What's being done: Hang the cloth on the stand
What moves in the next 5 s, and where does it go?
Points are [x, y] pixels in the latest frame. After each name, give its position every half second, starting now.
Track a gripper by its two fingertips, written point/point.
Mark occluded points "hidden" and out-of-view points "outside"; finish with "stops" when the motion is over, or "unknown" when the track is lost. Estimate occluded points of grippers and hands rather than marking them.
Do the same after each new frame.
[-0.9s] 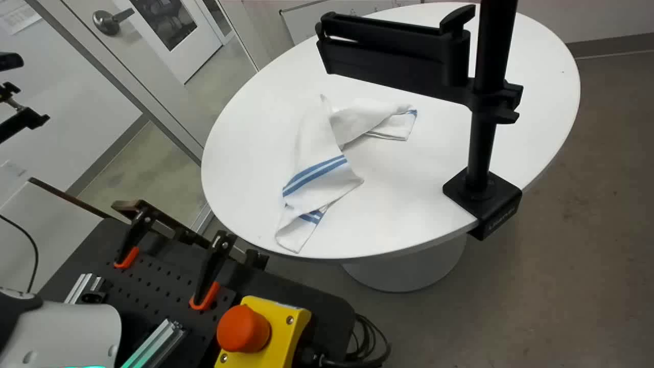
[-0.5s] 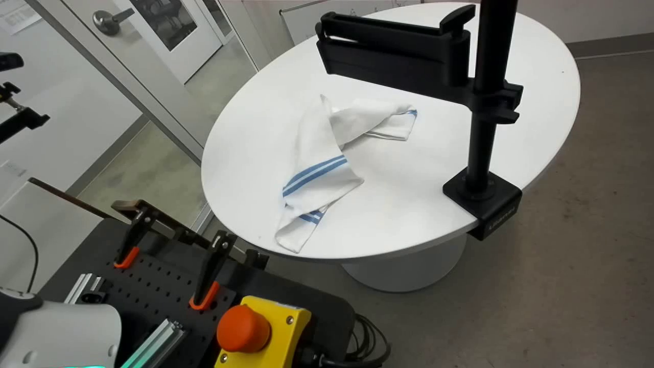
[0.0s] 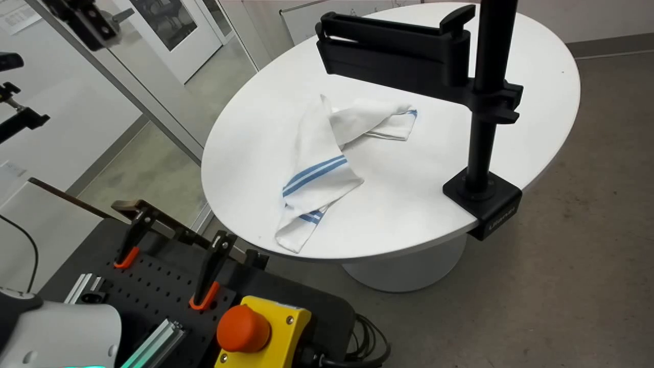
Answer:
white cloth with blue stripes: [333, 159] [333, 159] [333, 159] [333, 159] [333, 159] [334, 160] [335, 164] [330, 166] [317, 166] [283, 113] [247, 52]
gripper: [116, 43]/[103, 48] [204, 82]/[187, 87] [268, 95]/[244, 105] [298, 101]/[276, 112] [311, 98]/[294, 113] [322, 124]/[307, 134] [330, 140]/[317, 145] [328, 147]/[324, 148] [302, 143]/[301, 143] [265, 95]/[264, 95] [217, 5]/[217, 5]

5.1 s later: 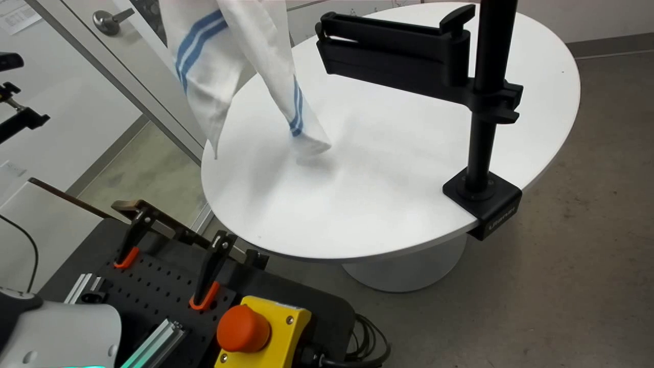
white cloth with blue stripes: [237, 36] hidden hidden hidden hidden [393, 0] [336, 0] [319, 40] [305, 95] [343, 133] [343, 133]
gripper: outside outside outside outside outside outside outside outside [258, 17]/[256, 12] [225, 58]/[222, 35] [154, 72]/[151, 41]

